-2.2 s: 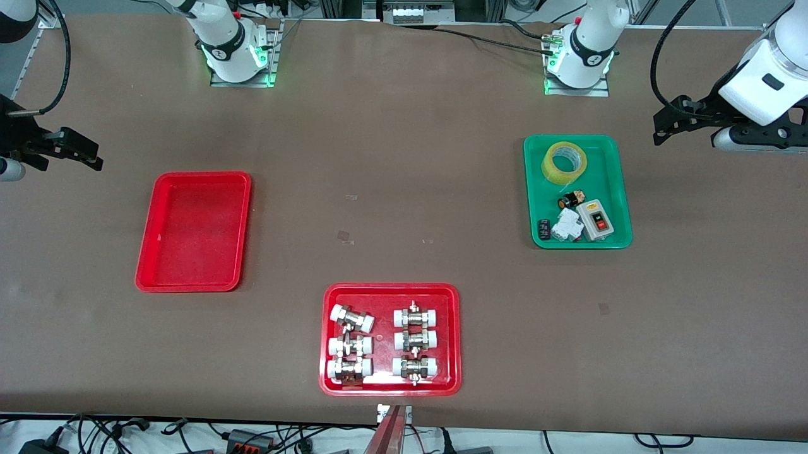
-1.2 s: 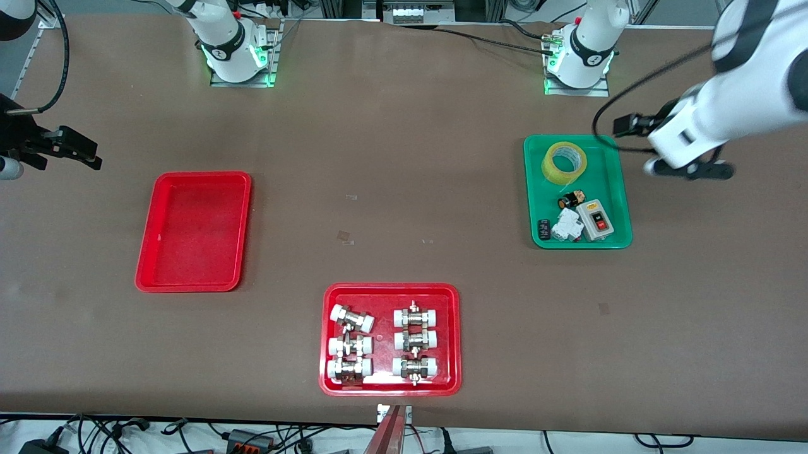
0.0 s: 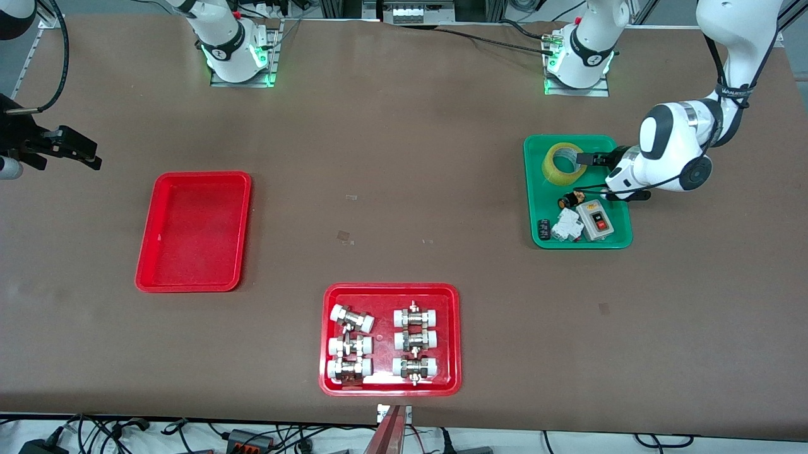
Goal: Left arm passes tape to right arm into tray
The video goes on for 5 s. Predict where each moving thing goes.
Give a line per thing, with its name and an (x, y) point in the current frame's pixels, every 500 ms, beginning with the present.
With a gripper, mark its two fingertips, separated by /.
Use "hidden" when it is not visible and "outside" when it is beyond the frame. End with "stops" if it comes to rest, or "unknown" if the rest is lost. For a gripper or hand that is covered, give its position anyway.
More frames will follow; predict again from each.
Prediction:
yellow tape roll: (564, 163) (564, 163) (564, 163) (564, 163) (562, 162) (561, 161) (539, 153) (459, 132) (388, 135) (381, 148) (387, 156)
robot's left gripper: (580, 157)/(608, 156) (557, 156)/(587, 155) (559, 156)/(589, 155) (565, 158)/(590, 157) (572, 157)/(579, 157) (577, 159)/(584, 159) (562, 156)/(569, 156) (472, 119)/(480, 121) (404, 125)/(412, 125) (399, 143)/(406, 143) (405, 149)/(412, 148)
robot's right gripper: (45, 165)/(96, 165) (45, 165)/(96, 165) (45, 165)/(96, 165) (45, 165)/(96, 165) (44, 165)/(96, 165) (44, 165)/(96, 166) (45, 165)/(96, 166) (69, 164)/(116, 163) (139, 172)/(174, 163) (260, 162)/(291, 139) (332, 174)/(364, 154)

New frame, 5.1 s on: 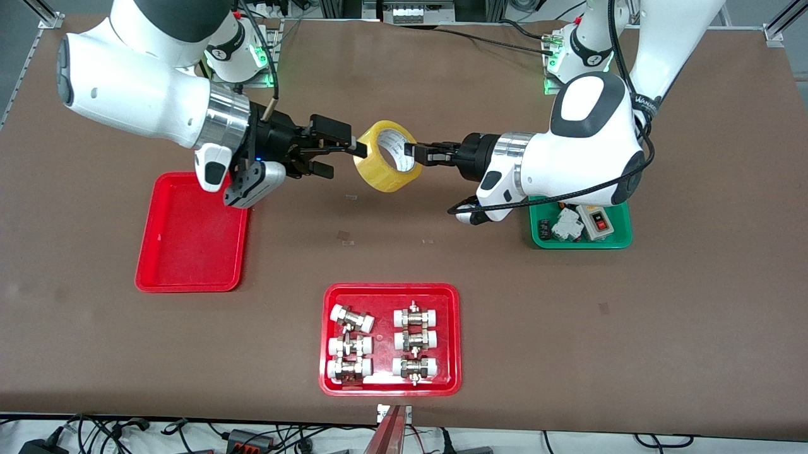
yellow tape roll: (388, 156) (391, 155) (394, 154) (397, 153) (399, 153) (391, 161) (323, 210) (208, 246) (198, 238) (201, 230) (197, 228)
robot's left gripper: (405, 149)/(412, 148) (411, 147)/(418, 146) (413, 147)/(420, 146) (415, 146)/(422, 145) (416, 146)/(424, 145) (431, 146)/(458, 143) (541, 157)/(573, 165) (627, 171)/(668, 192) (668, 155)/(718, 173) (662, 133)/(716, 141) (660, 129)/(713, 136)
robot's right gripper: (334, 173)/(366, 154) (351, 168)/(384, 148) (361, 164)/(394, 144) (374, 161)/(394, 149) (376, 160)/(395, 149) (373, 165)/(392, 153) (300, 218)/(316, 214) (186, 246)/(192, 251) (181, 240)/(183, 242) (185, 230)/(188, 231) (182, 226)/(188, 228)

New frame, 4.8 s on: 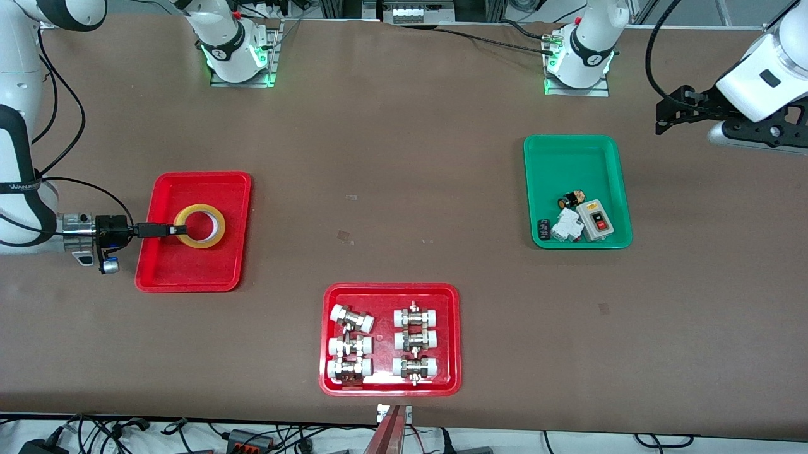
robot's left gripper: (659, 130)/(712, 137) (666, 129)/(719, 135) (683, 147)/(738, 151) (692, 148)/(747, 151) (688, 146)/(743, 150) (680, 144)/(734, 148) stops
robot's right gripper: (182, 228)/(186, 229) (185, 227)/(193, 227) (172, 233)/(189, 226) (113, 224)/(145, 219) (44, 197)/(91, 197) (18, 203)/(70, 203) (24, 205)/(76, 210) (8, 202)/(63, 207) (31, 185)/(82, 189) (37, 168)/(87, 171) (41, 168)/(92, 171)

